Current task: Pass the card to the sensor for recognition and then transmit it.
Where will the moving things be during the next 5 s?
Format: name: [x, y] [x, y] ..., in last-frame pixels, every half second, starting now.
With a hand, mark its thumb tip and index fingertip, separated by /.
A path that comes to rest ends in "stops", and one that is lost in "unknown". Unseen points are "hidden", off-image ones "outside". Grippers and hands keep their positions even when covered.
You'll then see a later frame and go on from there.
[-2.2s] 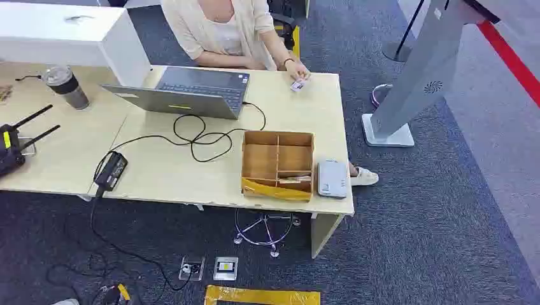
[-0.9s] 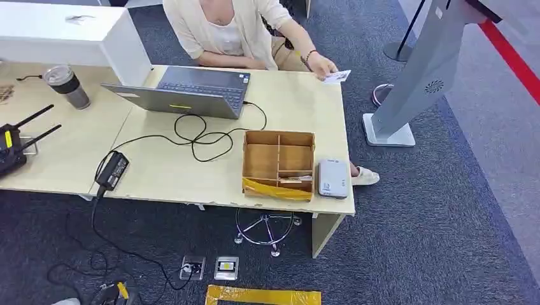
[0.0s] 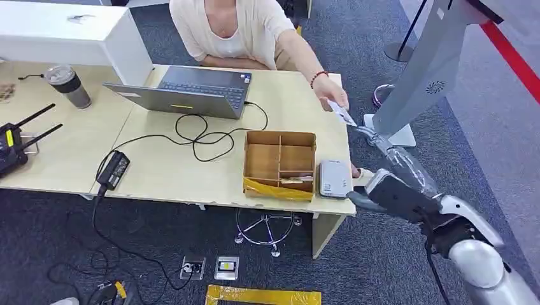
white ID card: [342, 113] [327, 112] hidden hidden [314, 114] [319, 113] [319, 110] hidden hidden hidden hidden
robot hand: [348, 195]/[353, 126] [323, 174]/[342, 114] [300, 158]/[310, 101] [293, 138]/[299, 83] [307, 124]/[316, 69] [313, 124]/[324, 71] [315, 115]/[319, 88] [314, 109]/[311, 102] [315, 115]/[309, 110] [335, 134]/[330, 128] [349, 152]/[344, 146]
human hand on the right: [333, 104]/[346, 109] [327, 104]/[337, 108] [315, 107]/[325, 109] [307, 108]/[317, 110] [309, 105]/[319, 108] [315, 103]/[325, 106] [313, 102]/[323, 104] [309, 102]/[320, 102] [272, 59]/[273, 56] [249, 14]/[242, 10] [250, 17]/[244, 16]

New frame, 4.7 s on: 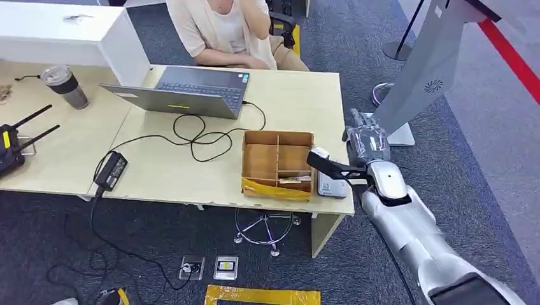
white ID card: hidden hidden hidden [347, 183] [352, 181] [347, 152] [324, 104] [298, 115] [300, 110] [289, 94] [284, 90]
robot hand: [348, 144]/[343, 138] [350, 158]/[345, 152] [351, 171]/[346, 166] [353, 182]/[348, 177] [357, 180]/[352, 175] [350, 151]/[345, 146] [321, 106]/[316, 100] [299, 120]/[294, 115] [302, 116]/[297, 110] [304, 123]/[300, 89] [328, 123]/[333, 81]
human hand on the right: [250, 3]/[241, 0] [250, 27]/[245, 27] [251, 51]/[249, 54] [251, 70]/[252, 76] [250, 71]/[252, 78] [257, 68]/[259, 75] [289, 66]/[295, 79] [292, 110]/[300, 110] [299, 104]/[308, 102] [289, 92]/[297, 95] [280, 77]/[289, 82]

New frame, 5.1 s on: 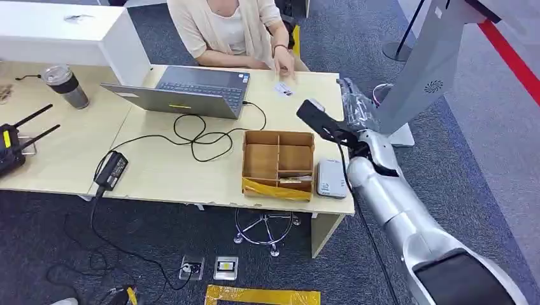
robot hand: [332, 123]/[339, 79] [338, 153]/[345, 106] [343, 184]/[351, 132] [306, 233]/[311, 170] [274, 227]/[290, 173] [264, 217]/[280, 167] [259, 209]/[271, 160] [254, 201]/[262, 154] [267, 191]/[275, 143] [279, 187]/[286, 141] [287, 188]/[294, 141]
human hand on the right: [278, 74]/[288, 79] [263, 42]/[265, 43] [247, 11]/[243, 7] [239, 7]/[235, 1] [238, 10]/[234, 2] [242, 28]/[240, 26] [247, 51]/[249, 55] [252, 74]/[257, 83] stops

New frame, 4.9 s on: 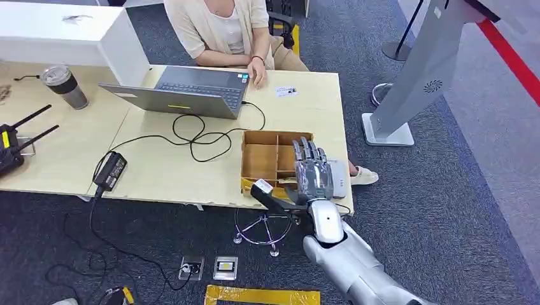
robot hand: [286, 188]/[294, 141] [289, 189]/[297, 144] [291, 189]/[298, 145] [295, 184]/[297, 158] [298, 180]/[296, 168] [294, 185]/[298, 152] [292, 188]/[299, 145] [290, 189]/[298, 145] [287, 189]/[296, 143] [284, 188]/[292, 141] [279, 185]/[288, 138]

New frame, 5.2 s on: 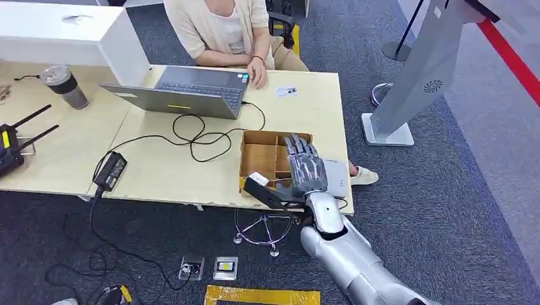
thin brownish card: [287, 179] [287, 179] [287, 179] [287, 179] [287, 179] [284, 175] [280, 176] [279, 176] [278, 147] [280, 135] [279, 120]
robot hand: [277, 184]/[285, 137] [273, 187]/[282, 141] [273, 188]/[282, 142] [274, 188]/[283, 143] [279, 176]/[283, 162] [282, 175]/[280, 168] [280, 178]/[276, 172] [278, 179]/[274, 174] [276, 152]/[272, 146] [279, 136]/[274, 130] [277, 124]/[276, 111]
human hand on the right: [251, 76]/[256, 86] [251, 76]/[256, 86] [251, 76]/[256, 86] [251, 76]/[256, 86] [251, 76]/[256, 86] [251, 76]/[256, 86] [251, 76]/[256, 86] [251, 76]/[256, 86] [251, 76]/[256, 86] [263, 74]/[267, 85] [268, 77]/[271, 88]

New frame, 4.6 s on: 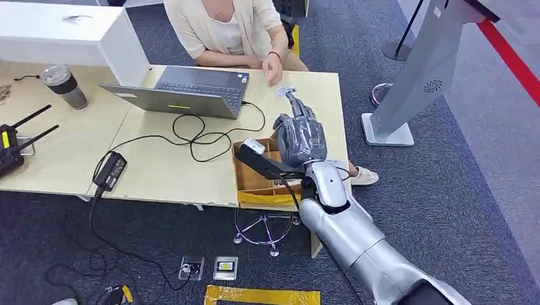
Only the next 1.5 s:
thin brownish card: [280, 132] [279, 117] [278, 102] [277, 89]
robot hand: [280, 133]/[274, 127] [276, 122]/[276, 107] [272, 110]/[278, 86] [268, 101]/[279, 70]
human hand on the right: [265, 73]/[269, 84] [269, 78]/[271, 89] [273, 84]/[273, 93] [276, 88]/[274, 97]

